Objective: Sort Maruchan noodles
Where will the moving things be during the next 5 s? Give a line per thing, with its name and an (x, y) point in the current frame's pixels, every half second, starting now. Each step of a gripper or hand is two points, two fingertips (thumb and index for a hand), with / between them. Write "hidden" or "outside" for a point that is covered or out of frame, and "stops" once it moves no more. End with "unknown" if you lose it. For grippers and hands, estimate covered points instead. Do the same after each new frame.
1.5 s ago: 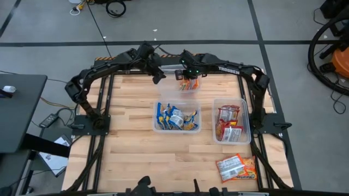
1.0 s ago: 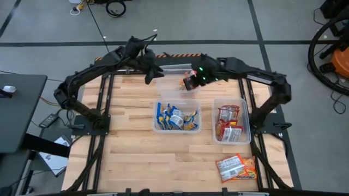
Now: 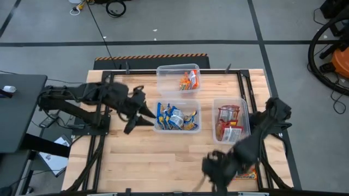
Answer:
orange ramen packet with white label: hidden hidden hidden (230, 167) (221, 168) (205, 164) (197, 159) (194, 160) (192, 160) (190, 153) (179, 118)
robot's left gripper: (156, 118)/(154, 125) (153, 135)/(151, 143) (152, 138)/(151, 146) (153, 134)/(152, 142) (155, 124)/(156, 133) (172, 134)/(171, 144) (188, 144)/(184, 157) (191, 149)/(186, 160) (190, 152)/(187, 158) (189, 152)/(188, 153) (177, 124)/(177, 124)
robot's right gripper: (209, 181)/(209, 177) (219, 185)/(216, 178) (229, 190)/(221, 183) (225, 182)/(222, 179) (217, 181)/(217, 180) (200, 171)/(200, 171) (195, 165)/(194, 164) (189, 161)/(188, 161) (187, 161)/(187, 161) (188, 162)/(186, 158) (200, 148)/(196, 137)

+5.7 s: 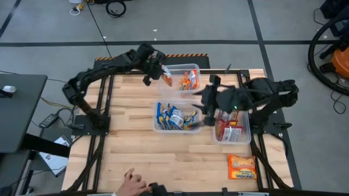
orange ramen packet with white label: (166, 76) (171, 82) (170, 83) (169, 83) (169, 83) (168, 83) (166, 84) stops
human hand: (151, 188)/(146, 182) (156, 185)/(159, 179) (158, 186)/(158, 180) (160, 187)/(157, 181) (163, 188)/(156, 184) (163, 190)/(155, 186) (160, 193)/(154, 190) outside outside outside outside
robot's left gripper: (166, 73)/(166, 73) (173, 80)/(172, 81) (172, 81)/(171, 82) (171, 82)/(170, 83) (169, 84)/(169, 84) (171, 82)/(170, 83) (169, 85)/(169, 85) (168, 84)/(168, 84) (171, 96)/(171, 97) (162, 138)/(162, 138) (148, 161)/(148, 161)
robot's right gripper: (192, 105)/(194, 95) (190, 92)/(192, 83) (189, 92)/(192, 83) (189, 93)/(192, 83) (189, 95)/(192, 85) (196, 94)/(198, 84) (211, 84)/(214, 75) (213, 92)/(215, 83) (213, 133)/(214, 123) (232, 178)/(229, 168) (229, 176)/(224, 169)

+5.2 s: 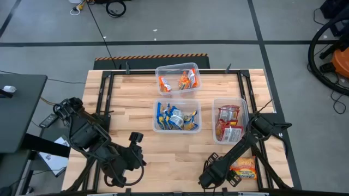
orange Maruchan ramen packet: (242, 167) hidden hidden hidden hidden (172, 100) (174, 92) (176, 84) stops
robot's left gripper: (146, 163)/(146, 163) (148, 153)/(148, 153) (151, 145)/(151, 146) (148, 132)/(148, 133) (139, 115)/(139, 116) (133, 82)/(133, 82) (125, 65)/(125, 65) (127, 59)/(127, 60) (127, 60)/(128, 60) (136, 71)/(136, 72) (147, 87)/(147, 87)
robot's right gripper: (232, 175)/(226, 169) (241, 170)/(236, 166) (237, 167)/(236, 166) (219, 163)/(219, 163) (188, 135)/(188, 135) (174, 80)/(174, 80) (174, 69)/(174, 69) (173, 74)/(174, 74) (172, 78)/(175, 79) (174, 67)/(177, 63) (174, 80)/(174, 80)

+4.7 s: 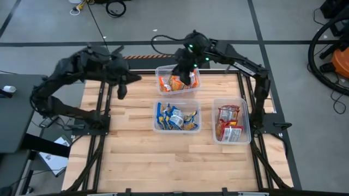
robot's left gripper: (141, 77)/(141, 78) (147, 91)/(147, 91) (154, 90)/(154, 91) (134, 93)/(134, 93) (135, 93)/(135, 93) (131, 101)/(131, 101) (133, 102)/(133, 103) (135, 109)/(135, 109) (137, 113)/(137, 114) stops
robot's right gripper: (171, 75)/(172, 72) (177, 80)/(177, 80) (184, 84)/(184, 84) (200, 92)/(200, 91) (206, 98)/(206, 98) (221, 104)/(221, 104) (229, 113)/(229, 112) (225, 115)/(225, 115) (219, 117)/(219, 116) (217, 114)/(217, 113) (217, 114)/(217, 114)

